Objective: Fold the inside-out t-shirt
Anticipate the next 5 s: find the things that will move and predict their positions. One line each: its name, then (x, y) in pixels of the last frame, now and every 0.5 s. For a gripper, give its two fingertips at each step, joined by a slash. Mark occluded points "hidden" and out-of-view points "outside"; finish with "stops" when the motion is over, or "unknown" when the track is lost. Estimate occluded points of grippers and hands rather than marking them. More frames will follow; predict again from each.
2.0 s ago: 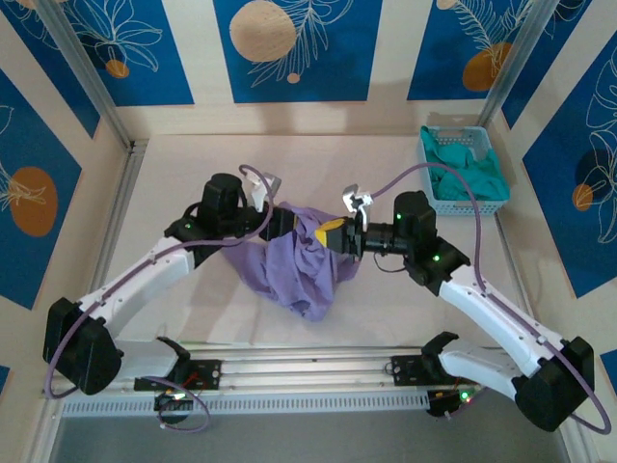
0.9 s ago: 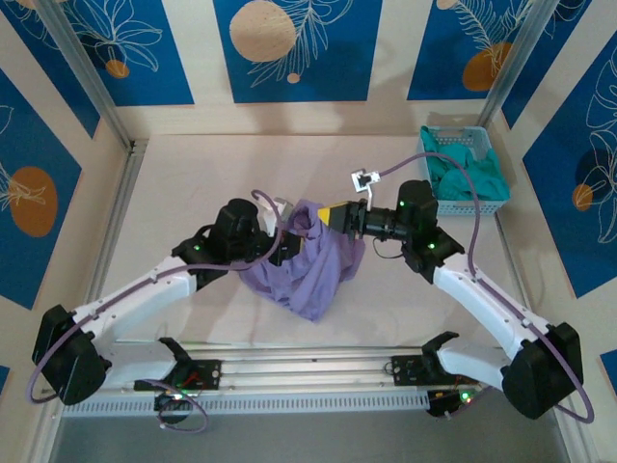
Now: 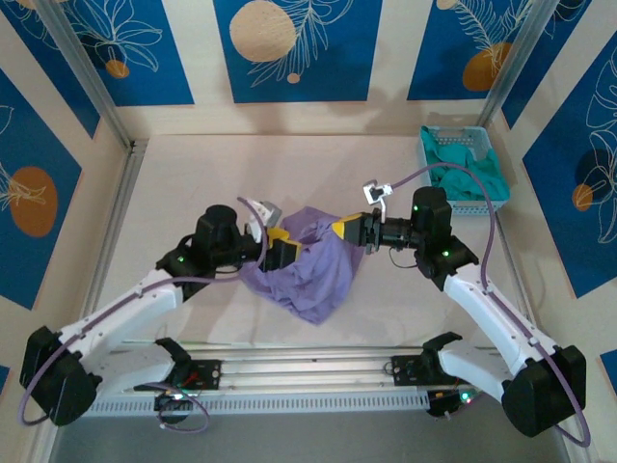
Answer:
robot's left gripper: (289, 236)/(301, 247) (306, 244)/(306, 244) (287, 220)/(287, 220) (289, 229)/(289, 229) (290, 234)/(290, 234) (282, 231)/(283, 231) (278, 240)/(278, 240) (265, 246)/(274, 253) (282, 240)/(294, 252) (297, 250)/(297, 250) (280, 231)/(280, 231)
robot's right gripper: (334, 225)/(334, 225) (335, 227)/(335, 227) (341, 235)/(342, 234) (334, 253)/(346, 243) (320, 251)/(334, 236) (334, 234)/(334, 234) (335, 225)/(336, 225) (332, 224)/(333, 224) (331, 225)/(331, 225) (331, 226)/(331, 226) (343, 218)/(344, 217)

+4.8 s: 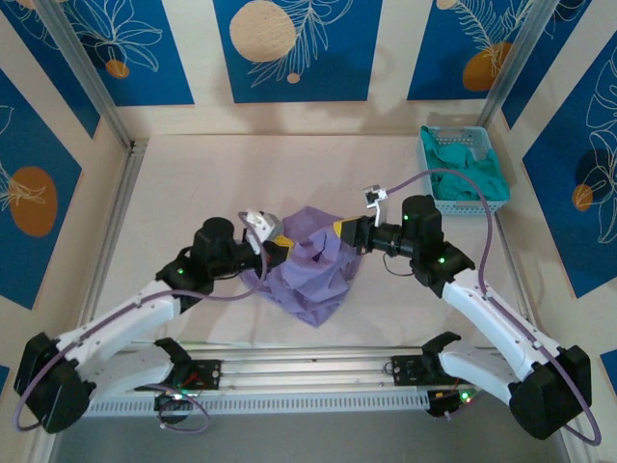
robot's left gripper: (293, 245)/(293, 245) (261, 216)/(261, 216) (268, 220)/(268, 220) (278, 230)/(278, 230) (283, 244)/(283, 244) (276, 247)/(276, 247) (274, 232)/(274, 232) (272, 231)/(272, 231) (259, 161)/(259, 161) (290, 289)/(290, 289) (291, 290)/(291, 290)
robot's right gripper: (335, 224)/(336, 224) (349, 212)/(349, 212) (352, 224)/(352, 224) (331, 242)/(342, 238) (312, 235)/(331, 233) (312, 254)/(315, 254) (315, 249)/(323, 248) (318, 256)/(318, 256) (338, 180)/(339, 180) (337, 264)/(350, 262) (309, 243)/(325, 235)

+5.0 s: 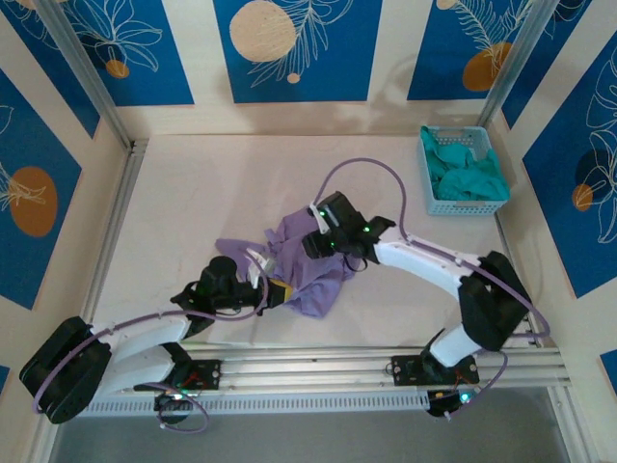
purple t-shirt: (300, 260) (300, 261) (301, 260) (300, 259) (299, 259) (291, 254) (283, 253) (285, 212) (294, 204) (304, 208) (314, 211)
robot's left gripper: (291, 290)/(291, 290) (290, 289)/(290, 289) (284, 275)/(284, 275) (274, 263)/(275, 263) (272, 252)/(272, 252) (224, 204)/(224, 204) (200, 196)/(200, 196) (185, 151)/(185, 151) (165, 151)/(165, 151) (196, 210)/(196, 210) (196, 208)/(196, 208)
robot's right gripper: (309, 244)/(325, 236) (311, 240)/(320, 234) (328, 224)/(329, 223) (340, 243)/(341, 242) (340, 224)/(344, 222) (345, 193)/(362, 192) (325, 227)/(343, 225) (362, 179)/(363, 179) (383, 225)/(397, 228) (353, 215)/(372, 216) (339, 190)/(356, 189)

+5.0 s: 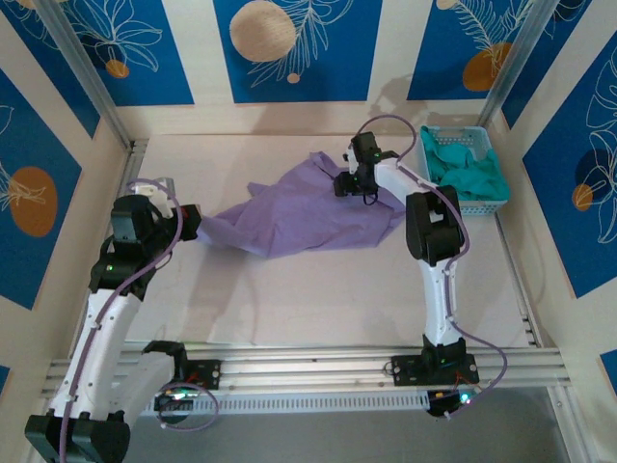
purple t-shirt: (314, 211) (309, 212) (305, 214) (305, 218) (305, 219) (304, 218) (303, 218) (303, 218) (303, 218) (303, 218) (301, 210)
robot's left gripper: (196, 208)/(196, 208) (196, 207)/(196, 207) (172, 191)/(172, 191) (174, 194)/(174, 194) (176, 195)/(176, 195) (177, 196)/(177, 196) (178, 195)/(178, 195) stops
robot's right gripper: (339, 191)/(356, 189) (345, 195)/(346, 195) (323, 242)/(327, 240) (334, 236)/(348, 234) (328, 232)/(337, 232) (347, 217)/(348, 217) (354, 192)/(358, 192) (355, 221)/(366, 223) (354, 225)/(364, 227) (354, 221)/(357, 222) (367, 199)/(368, 200)

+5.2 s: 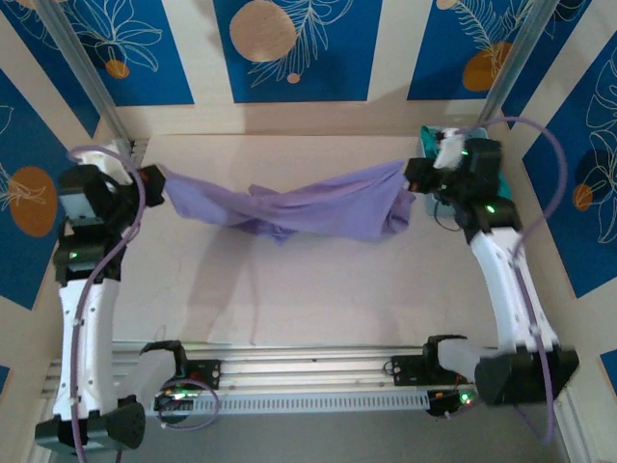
purple t-shirt: (300, 205) (276, 208) (304, 227) (284, 233) (286, 238) (293, 225) (281, 237) (281, 237) (279, 236) (277, 231) (277, 231)
robot's left gripper: (157, 168)/(157, 168) (66, 104)/(66, 104) (141, 113)/(141, 113) outside (66, 23)/(66, 23) (196, 78)/(202, 76) (222, 146)/(242, 140) (338, 262)/(349, 282) (347, 287)/(347, 287) (338, 262)/(338, 262) (339, 264)/(339, 264)
robot's right gripper: (405, 163)/(406, 164) (474, 144)/(475, 144) (437, 141)/(437, 141) (528, 162)/(530, 162) (502, 108)/(503, 107) (397, 103)/(404, 103) (377, 190)/(396, 192) (378, 270)/(397, 276) (382, 268)/(383, 269) (377, 223)/(387, 224) (360, 261)/(378, 260)

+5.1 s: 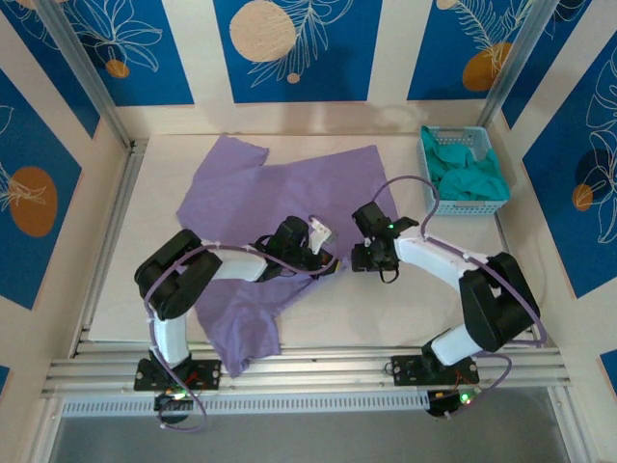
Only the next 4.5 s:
robot's left gripper: (339, 263)/(339, 263) (339, 264)/(339, 264) (339, 264)/(339, 264) (338, 266)/(338, 266) (336, 254)/(337, 254) (335, 256)/(335, 256) (335, 257)/(335, 257) (335, 257)/(335, 257) (333, 256)/(337, 258) (256, 263)/(274, 264)
robot's right gripper: (360, 264)/(378, 263) (367, 259)/(379, 258) (377, 253)/(383, 253) (379, 243)/(380, 243) (382, 220)/(382, 220) (386, 232)/(390, 234) (385, 240)/(398, 243) (392, 243)/(398, 244) (393, 235)/(394, 236) (389, 224)/(389, 224)

